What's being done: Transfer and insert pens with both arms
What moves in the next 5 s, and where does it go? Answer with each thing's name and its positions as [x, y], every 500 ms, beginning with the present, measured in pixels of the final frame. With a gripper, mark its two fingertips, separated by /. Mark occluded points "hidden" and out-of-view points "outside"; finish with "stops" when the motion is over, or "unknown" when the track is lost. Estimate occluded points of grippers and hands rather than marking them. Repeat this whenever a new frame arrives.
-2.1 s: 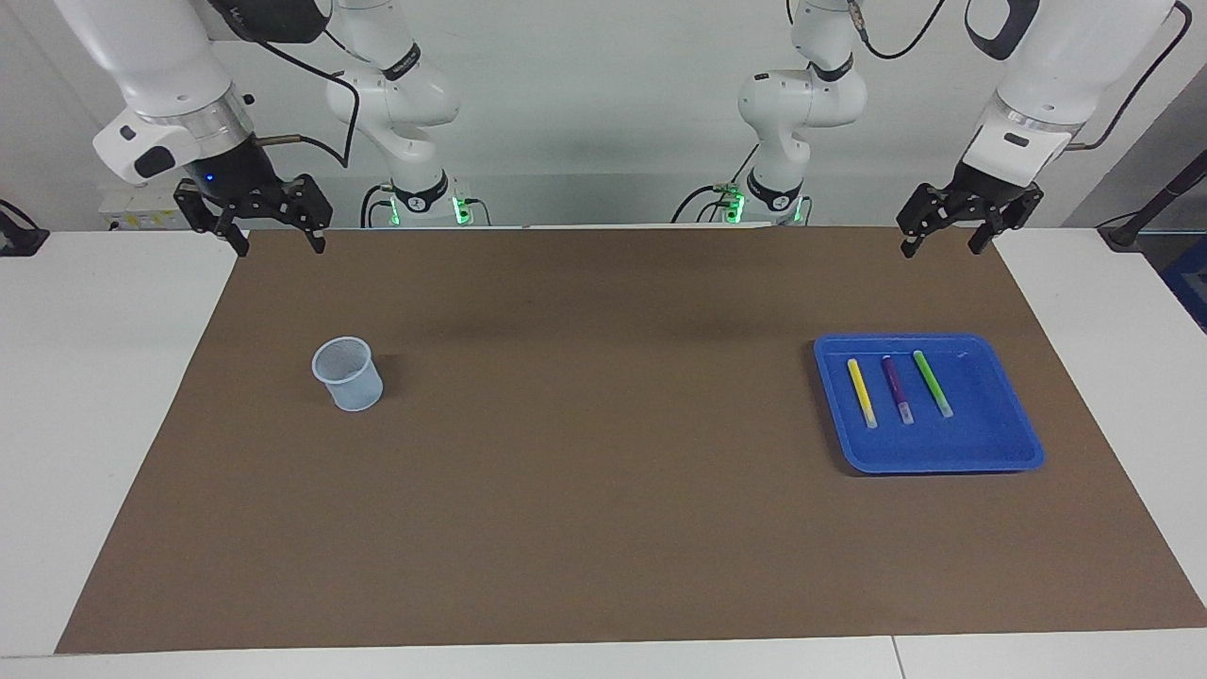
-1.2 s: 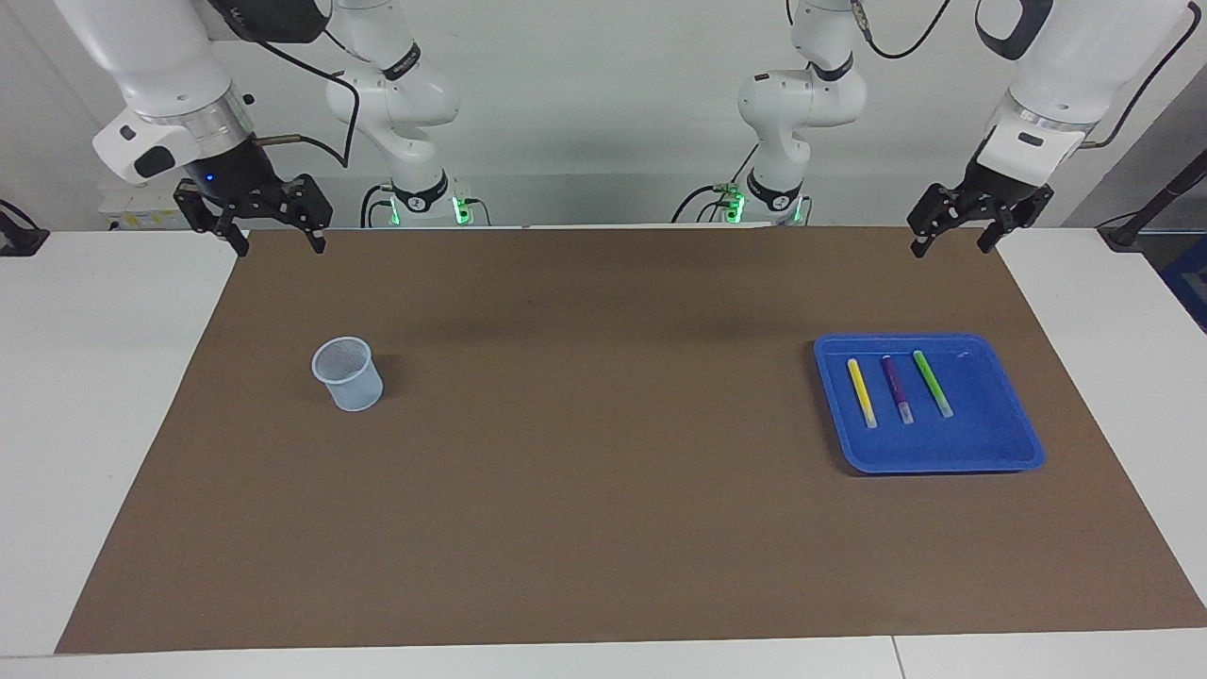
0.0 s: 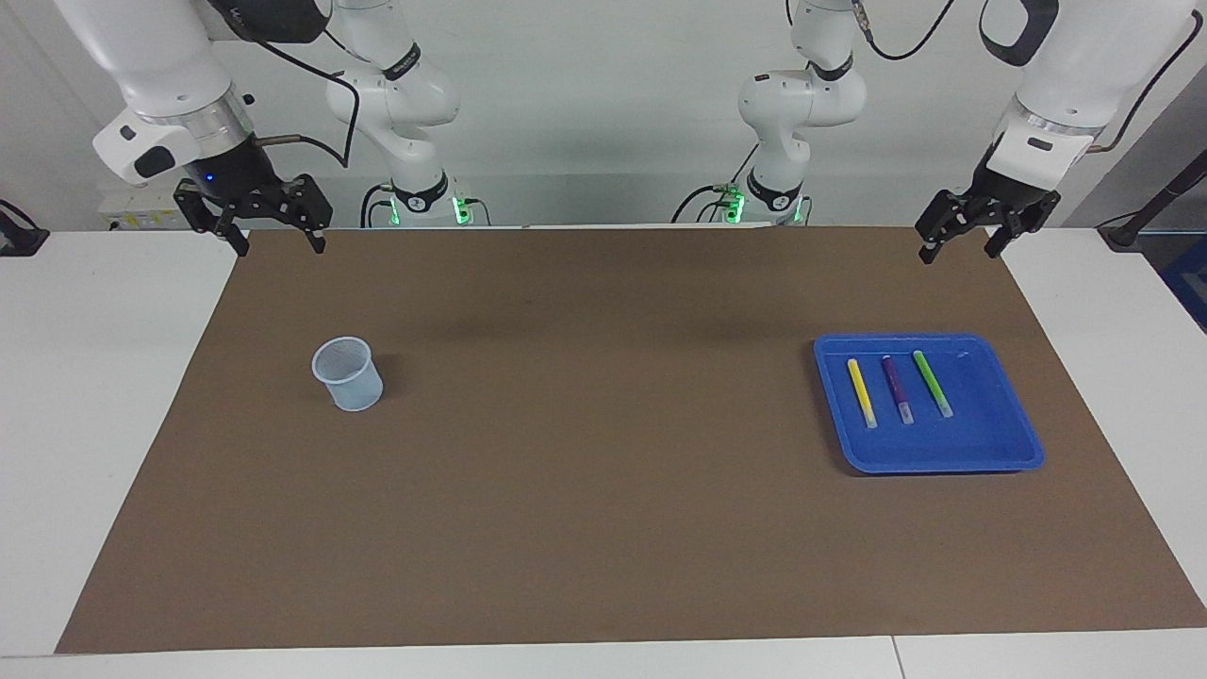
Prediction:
robot's left gripper: [930, 258]/[991, 252] [917, 273]/[976, 267] [893, 292]/[949, 287] [870, 322]/[924, 318] [862, 357]/[914, 352] [852, 378]/[902, 373] [844, 401]/[893, 397] [849, 407]/[888, 404] [855, 409]/[883, 407] [864, 409]/[872, 409] [864, 409]/[873, 409]

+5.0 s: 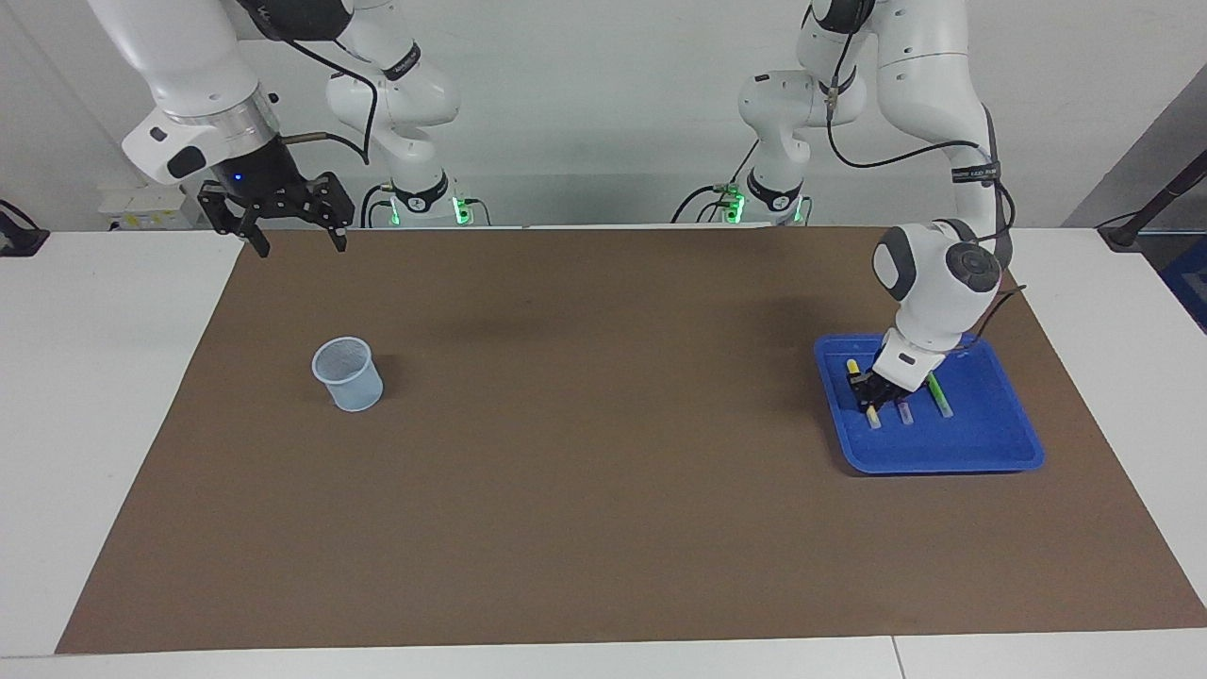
yellow pen: [864, 394] [875, 386] [885, 371] [861, 348] [821, 326] [772, 305] [722, 284] [706, 272] stops
robot's left gripper: [864, 409]/[872, 409] [876, 404]/[885, 403] [893, 388]/[900, 384] [882, 365]/[885, 358] [830, 335]/[829, 328] [767, 311]/[765, 304] [723, 294]/[722, 286] [725, 286]/[723, 279] stops
robot's right gripper: [268, 252]/[340, 247] [273, 253]/[345, 246] [315, 258]/[384, 247] [370, 265]/[435, 255] [408, 274]/[468, 265] [475, 268]/[527, 261] [545, 261]/[588, 258] [600, 260]/[647, 254] [643, 255]/[689, 247] [656, 256]/[695, 249] [663, 261]/[693, 255]

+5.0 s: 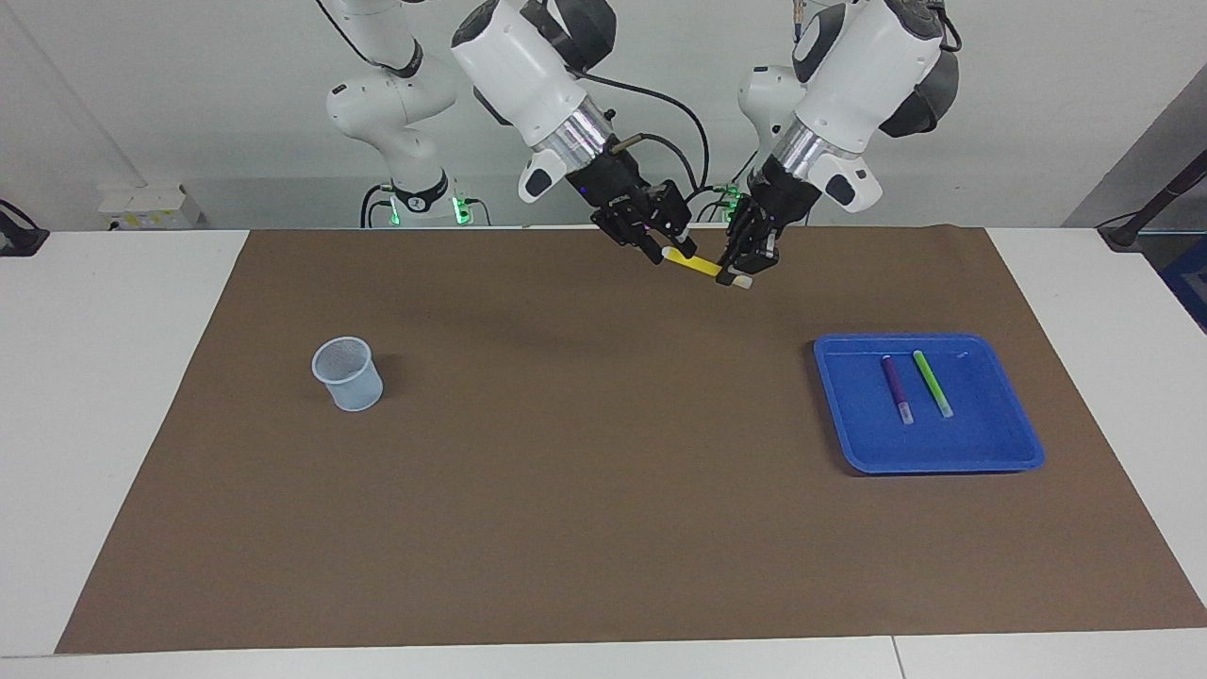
yellow pen: [707, 268] [707, 266] [707, 266] [707, 266] [707, 266] [705, 264] [707, 262] [707, 262] [705, 264] [675, 277] [614, 301]
robot's left gripper: [724, 282]/[722, 274] [724, 281]/[722, 273] [724, 280]/[722, 273] [725, 280]/[723, 272] [725, 279]/[723, 271] [723, 279]/[721, 271] [724, 278]/[721, 270] [724, 278]/[722, 270] [724, 278]/[721, 270] [730, 286]/[721, 251] [744, 279]/[760, 250]
robot's right gripper: [663, 260]/[693, 254] [666, 267]/[695, 262] [669, 267]/[695, 262] [675, 268]/[690, 265] [675, 266]/[694, 262] [682, 257]/[707, 252] [680, 259]/[705, 254] [689, 258]/[700, 256] [688, 259]/[699, 256] [669, 273]/[680, 270] [544, 312]/[557, 309]

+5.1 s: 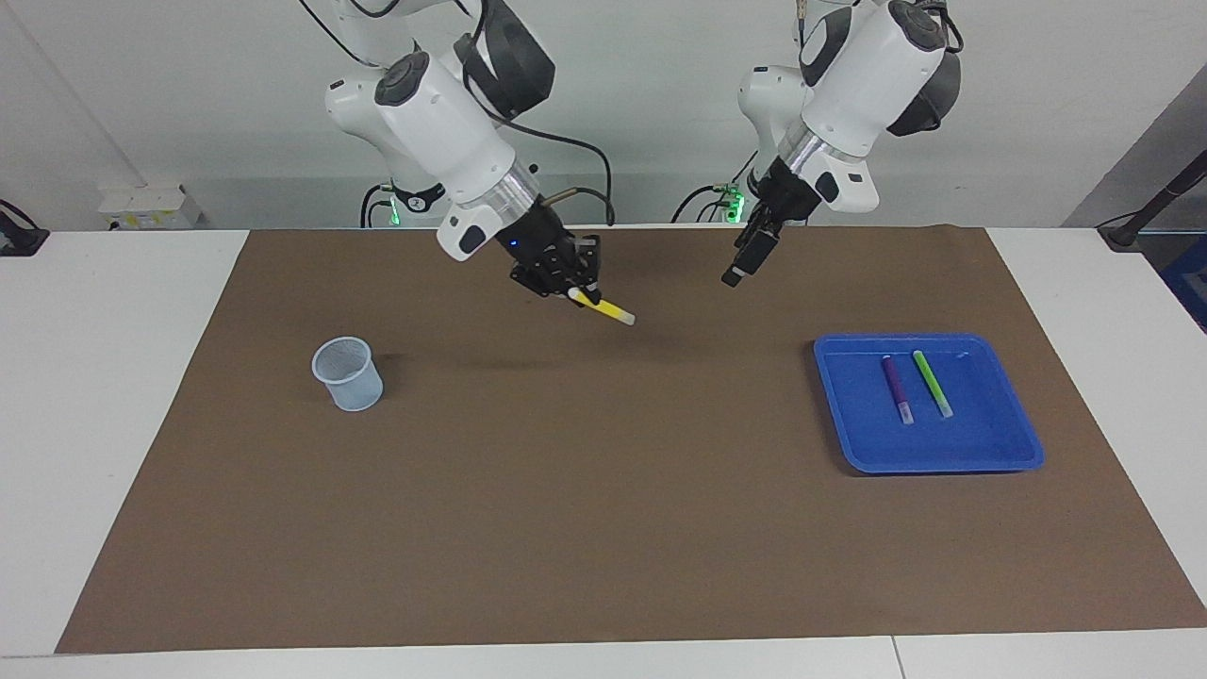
yellow pen: [602, 306] [424, 321] [380, 325] [330, 345] [338, 358] [351, 371] stops
purple pen: [898, 389] [898, 389] [898, 389] [898, 389] [898, 389] [898, 389] [899, 389] [901, 389] [895, 387] [889, 375] [860, 353]
robot's left gripper: [759, 276]/[779, 253] [828, 282]/[864, 275] [853, 324]/[891, 318] [877, 362]/[916, 356] [885, 394]/[924, 388] [881, 402]/[917, 397] [888, 403]/[918, 399] [904, 403]/[912, 401] [899, 402]/[906, 400] [894, 391]/[901, 388] [873, 367]/[876, 361]
robot's right gripper: [511, 316]/[524, 312] [411, 322]/[425, 317] [337, 335]/[350, 329] [321, 343]/[334, 337] [317, 349]/[330, 343] [298, 354]/[352, 329] [317, 349]/[374, 326] [364, 340]/[420, 321] [384, 334]/[438, 319] [413, 327]/[464, 316] [471, 312]/[518, 301]

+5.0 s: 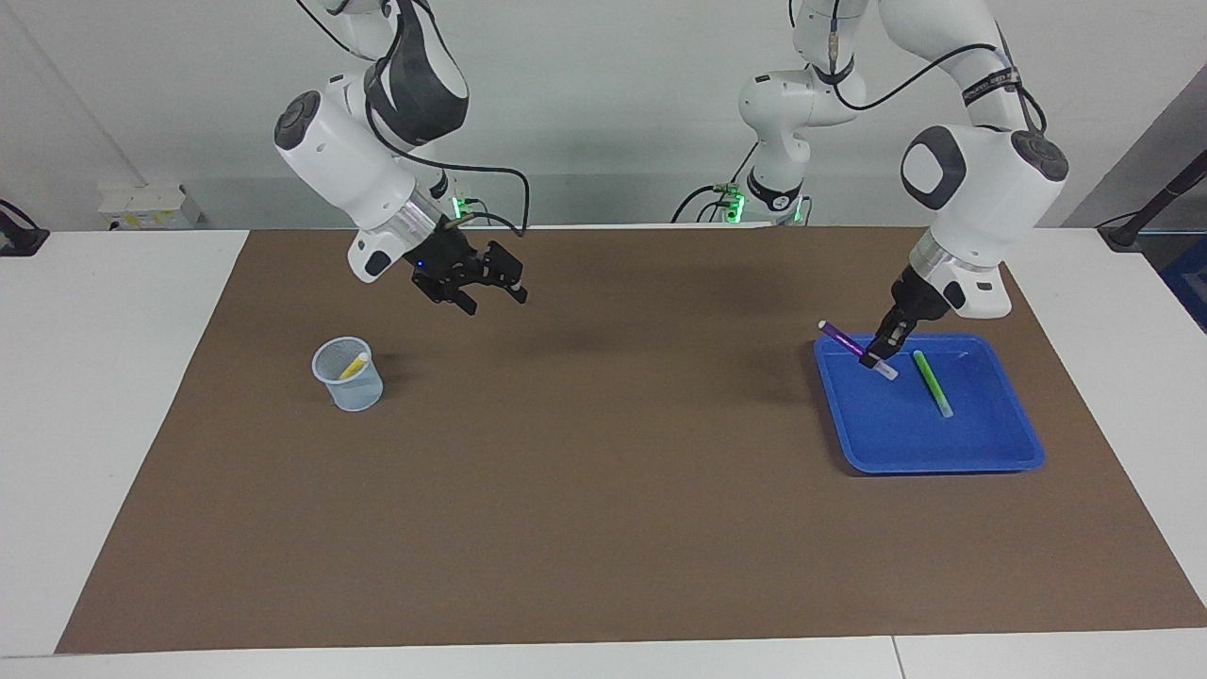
purple pen: [858, 351] [827, 318] [781, 299] [744, 267] [722, 260] [722, 260] [722, 258] [722, 258] [720, 257] [720, 259] [706, 270]
robot's left gripper: [870, 365]/[873, 360] [842, 333]/[841, 326] [788, 307]/[785, 300] [755, 280]/[753, 273] [735, 274]/[733, 266] [736, 273]/[733, 266] [736, 270]/[734, 263] [736, 270]/[733, 263] [735, 269]/[732, 262] [735, 269]/[732, 262] [742, 275]/[733, 244]
robot's right gripper: [475, 311]/[522, 300] [539, 303]/[582, 293] [596, 288]/[637, 277] [646, 268]/[688, 252] [664, 257]/[706, 241] [680, 249]/[721, 232] [691, 253]/[713, 245] [694, 253]/[711, 247] [701, 250]/[710, 246] [701, 250]/[710, 246] [695, 258]/[704, 255]

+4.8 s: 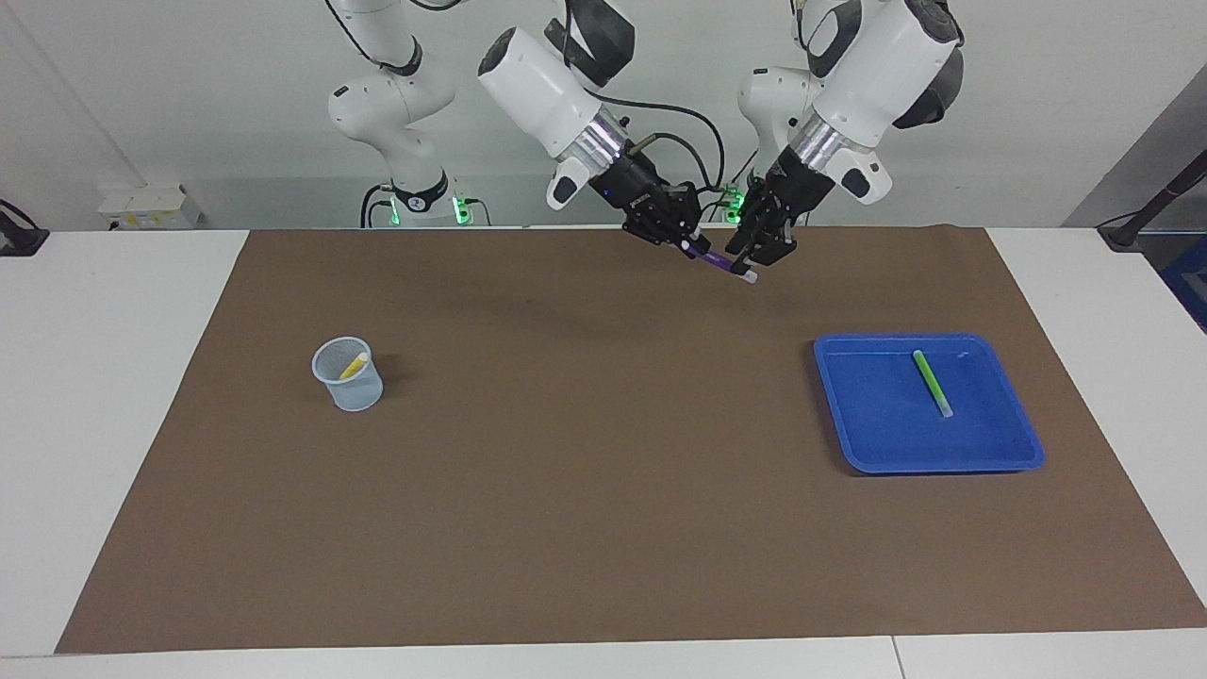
purple pen: [720, 262] [676, 284] [531, 317] [376, 321] [335, 333] [324, 345] [332, 352] [353, 370] stops
robot's left gripper: [738, 272]/[732, 253] [743, 271]/[747, 236] [805, 264]/[833, 245] [871, 276]/[909, 271] [895, 319]/[936, 316] [908, 355]/[950, 353] [917, 376]/[960, 376] [927, 393]/[970, 392] [931, 401]/[963, 401] [944, 405]/[953, 404] [943, 406]/[951, 405]
robot's right gripper: [698, 255]/[707, 251] [654, 280]/[663, 277] [517, 314]/[528, 310] [365, 319]/[377, 313] [327, 332]/[338, 326] [314, 343]/[325, 336] [325, 347]/[336, 340] [305, 349]/[349, 325] [312, 348]/[368, 318] [341, 345]/[397, 316] [366, 340]/[422, 315]

